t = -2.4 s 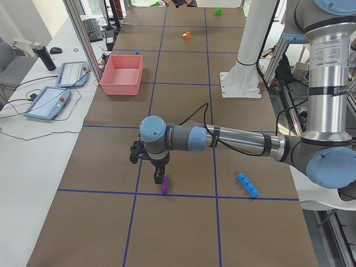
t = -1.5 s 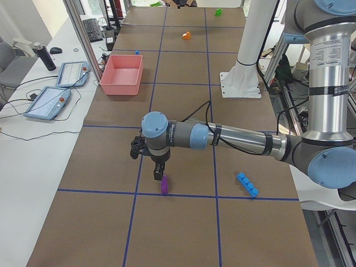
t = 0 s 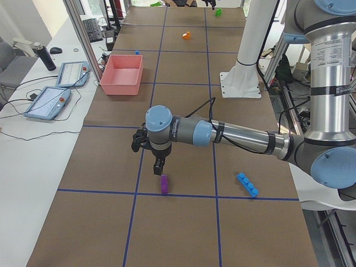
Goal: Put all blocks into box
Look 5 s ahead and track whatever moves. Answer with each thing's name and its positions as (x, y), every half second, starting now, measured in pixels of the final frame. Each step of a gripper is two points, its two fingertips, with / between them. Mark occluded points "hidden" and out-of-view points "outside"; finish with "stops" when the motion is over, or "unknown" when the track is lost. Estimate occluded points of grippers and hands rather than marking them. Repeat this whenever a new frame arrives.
green block: (218, 12) (218, 12) (218, 12) (213, 12) (206, 12) (200, 12) (176, 13) (157, 25) (141, 41) (130, 54) (131, 61)
robot's left gripper: (160, 172)/(165, 154) (162, 167)/(168, 149) (163, 165)/(168, 147) (163, 164)/(168, 146) (162, 164)/(168, 146) (162, 163)/(168, 146) (164, 160)/(171, 143) (171, 152)/(180, 138) (182, 154)/(194, 143) (197, 155)/(210, 147) (215, 164)/(227, 156)
robot's right gripper: (214, 11)/(208, 8) (220, 13)/(215, 10) (222, 13)/(217, 10) (222, 13)/(218, 11) (218, 14)/(216, 12) (204, 15)/(202, 13) (177, 13)/(176, 12) (154, 27)/(154, 25) (136, 46)/(137, 44) (131, 55)/(132, 53) (131, 60)/(132, 57)

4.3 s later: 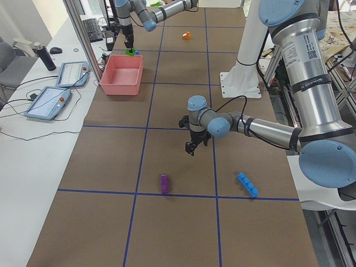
green block: (130, 52) (131, 59) (131, 65) (131, 71) stops
long blue block: (247, 185) (247, 185) (247, 185) (247, 185) (247, 185) (247, 185) (245, 178) (241, 166) (233, 152) (201, 127) (169, 101)
robot's left gripper: (192, 155)/(205, 146) (210, 161)/(222, 152) (224, 170)/(236, 160) (233, 176)/(244, 166) (240, 180)/(251, 170) (241, 184)/(252, 174) (242, 186)/(251, 178) (244, 178)/(248, 175) (227, 151)/(229, 147) (189, 126)/(191, 122) (158, 97)/(160, 93)
robot's right gripper: (131, 53)/(133, 51) (131, 59)/(132, 57) (128, 58)/(131, 53) (131, 52)/(134, 47) (134, 50)/(137, 45) (136, 49)/(139, 44) (138, 46)/(141, 41) (146, 41)/(149, 36) (161, 36)/(163, 32) (176, 33)/(178, 29) (181, 36)/(183, 32)

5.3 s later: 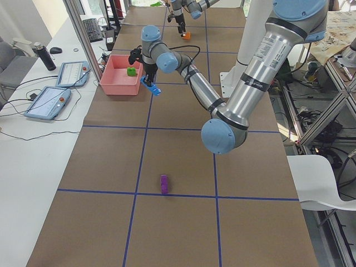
long blue block: (150, 86) (132, 72) (121, 63) hidden hidden hidden hidden hidden hidden hidden hidden
orange block: (186, 36) (186, 36) (179, 37) (160, 39) (142, 42) (135, 53) (127, 64) (127, 72) (126, 80) stops
purple block: (164, 184) (164, 184) (164, 184) (164, 184) (164, 184) (164, 184) (164, 184) (164, 184) (164, 184) (161, 178) (155, 167)
robot's left gripper: (149, 87)/(151, 83) (131, 69)/(132, 65) (118, 65)/(120, 62) (119, 68)/(122, 63) (116, 85)/(122, 75) (120, 124)/(131, 114) (140, 167)/(155, 159) (156, 187)/(172, 181) (159, 188)/(175, 183) (158, 186)/(171, 182) (152, 169)/(158, 167)
robot's right gripper: (183, 38)/(185, 33) (185, 40)/(187, 35) (187, 40)/(188, 38) (170, 41)/(171, 39) (140, 42)/(142, 40) (125, 53)/(128, 52) (126, 63)/(130, 61) (124, 64)/(132, 60) (124, 63)/(131, 59) (121, 57)/(128, 54) (124, 49)/(130, 45)

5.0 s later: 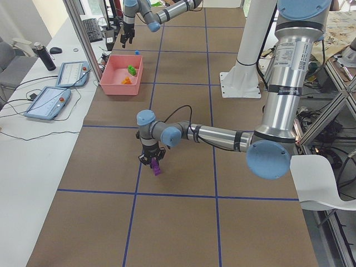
purple block: (155, 166) (141, 126) (133, 99) (127, 72) (127, 76) (128, 80) hidden hidden hidden hidden hidden
small blue block: (137, 52) (137, 52) hidden hidden hidden hidden hidden hidden hidden (113, 75) (113, 75)
robot's left gripper: (152, 167)/(157, 165) (137, 129)/(141, 126) (128, 94)/(132, 91) (125, 76)/(128, 72) (124, 74)/(126, 71) (124, 77)/(128, 72) (119, 77)/(125, 67) (115, 99)/(124, 88) (117, 130)/(127, 117) (132, 152)/(140, 137) (127, 165)/(136, 149)
robot's right gripper: (124, 49)/(130, 45) (135, 51)/(139, 46) (137, 57)/(141, 51) (135, 58)/(137, 54) (128, 53)/(129, 50) (119, 50)/(121, 47) (122, 59)/(125, 54) (132, 53)/(136, 48) (148, 30)/(151, 26) (167, 14)/(168, 10) (172, 12)/(172, 8)

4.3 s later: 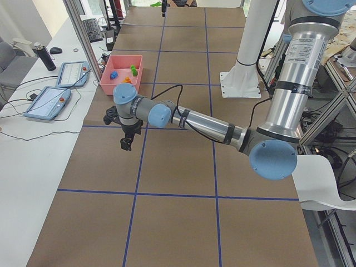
robot's left gripper: (129, 148)/(138, 134) (130, 160)/(138, 144) (130, 176)/(139, 159) (136, 186)/(144, 168) (138, 187)/(143, 168) (141, 185)/(146, 166) (141, 182)/(147, 163) (143, 179)/(149, 160) (145, 179)/(151, 160) stops
robot's right gripper: (163, 18)/(164, 14) (172, 12)/(172, 7) (171, 12)/(172, 8) (171, 12)/(172, 7) (173, 10)/(174, 6) stops

